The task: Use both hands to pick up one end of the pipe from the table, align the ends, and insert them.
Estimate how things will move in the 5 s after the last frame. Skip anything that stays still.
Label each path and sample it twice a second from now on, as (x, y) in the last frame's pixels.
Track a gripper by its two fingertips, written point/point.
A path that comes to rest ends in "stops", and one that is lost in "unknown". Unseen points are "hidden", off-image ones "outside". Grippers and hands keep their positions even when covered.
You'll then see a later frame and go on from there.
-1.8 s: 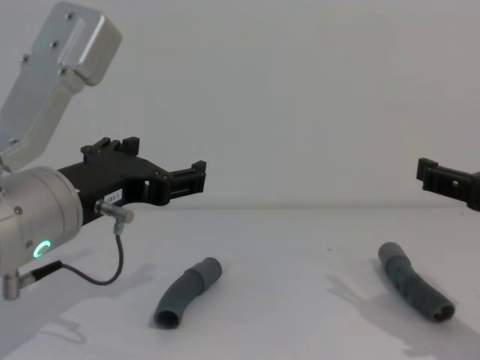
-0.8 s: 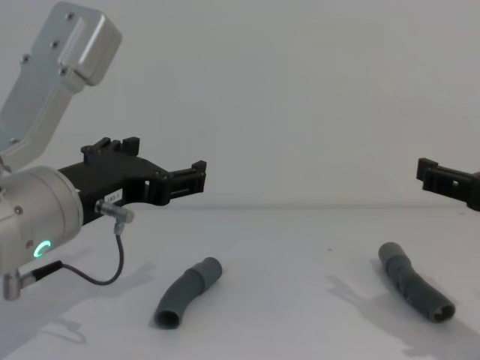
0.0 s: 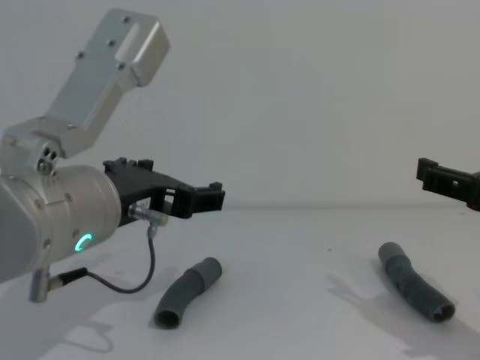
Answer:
robot's left gripper: (151, 165)/(216, 189) (140, 199)/(205, 224) (144, 220)/(209, 244) (163, 227)/(224, 250) (166, 247)/(227, 269) (170, 259)/(232, 280) (171, 275)/(232, 295) (172, 282)/(223, 297) (174, 279)/(218, 292) (179, 276)/(202, 283) (183, 280)/(205, 286)

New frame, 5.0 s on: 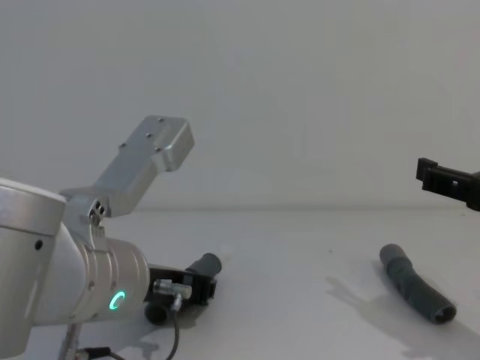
gray pipe with white connector: (185, 286) (209, 241) (227, 191) (235, 170) (224, 172) (179, 197) (165, 207) (163, 211) stops
robot's left gripper: (183, 280)/(205, 286) (204, 234)/(224, 241) (224, 184)/(242, 193) (236, 164)/(250, 176) (231, 168)/(239, 182) (192, 194)/(192, 209) (174, 205)/(174, 221) stops
robot's right gripper: (420, 165)/outside (420, 165)/outside (420, 165)/outside (420, 165)/outside (420, 165)/outside (420, 165)/outside (420, 165)/outside (420, 165)/outside (404, 154)/(470, 140) (382, 152)/(447, 139) (388, 178)/(455, 168)

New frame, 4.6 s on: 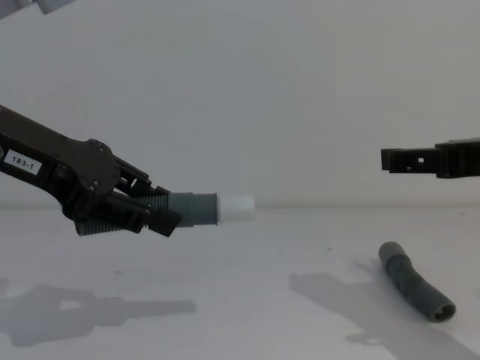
gray pipe with open socket: (414, 284) (414, 284) (414, 284) (414, 284) (414, 284) (415, 284) (419, 284) (423, 283) (424, 271) (413, 225) (398, 183)
robot's right gripper: (383, 157)/(449, 145) (385, 185)/(452, 174) (371, 215)/(436, 199) (376, 235)/(439, 222) (376, 256)/(439, 248) (376, 266)/(438, 261) (384, 273)/(431, 267) (408, 282)/(427, 280) (412, 272)/(425, 270) (402, 229)/(415, 225) (390, 188)/(401, 182)

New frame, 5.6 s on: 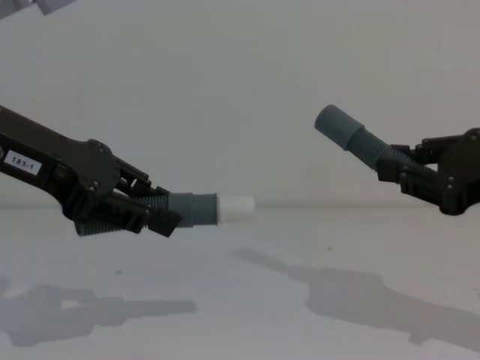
gray pipe with open socket: (384, 156) (391, 152) (420, 175) (449, 198) (455, 206) (426, 193) (400, 193) (376, 205) (360, 213) (352, 216) (345, 217)
robot's right gripper: (379, 165)/(386, 154) (388, 164)/(391, 149) (425, 185)/(422, 165) (473, 219)/(463, 194) (460, 216)/(451, 192) (432, 200)/(425, 177) (409, 205)/(402, 184) (381, 219)/(375, 198) (366, 226)/(360, 206) (360, 229)/(354, 209) (352, 228)/(347, 209)

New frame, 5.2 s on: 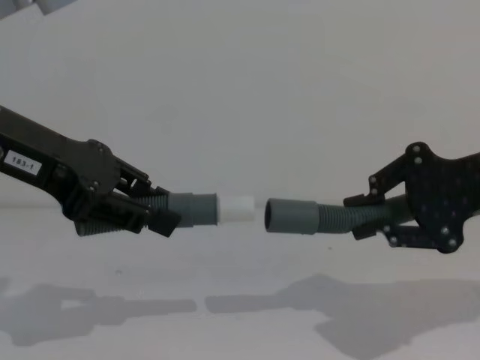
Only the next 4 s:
gray pipe with open socket: (343, 216) (336, 214) (333, 212) (331, 211) (327, 214) (318, 216) (311, 215) (303, 215) (299, 214)
robot's right gripper: (350, 228)/(344, 209) (344, 227)/(339, 208) (340, 223)/(334, 204) (339, 222)/(333, 203) (335, 227)/(329, 208) (327, 229)/(321, 210) (321, 229)/(315, 209) (310, 229)/(304, 209) (303, 227)/(297, 207)

